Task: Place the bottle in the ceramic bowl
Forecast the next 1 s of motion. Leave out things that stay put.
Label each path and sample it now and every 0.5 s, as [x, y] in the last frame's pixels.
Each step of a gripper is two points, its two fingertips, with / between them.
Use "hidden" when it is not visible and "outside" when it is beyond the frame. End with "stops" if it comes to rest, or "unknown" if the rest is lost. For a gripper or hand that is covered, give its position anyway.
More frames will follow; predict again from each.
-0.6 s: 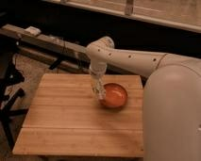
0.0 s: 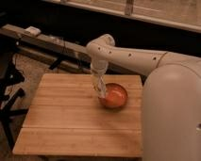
small clear plastic bottle: [101, 88] [107, 86] hidden
robot's right gripper: [97, 83]/[97, 82] [101, 82]/[102, 81] [103, 90]/[108, 82]

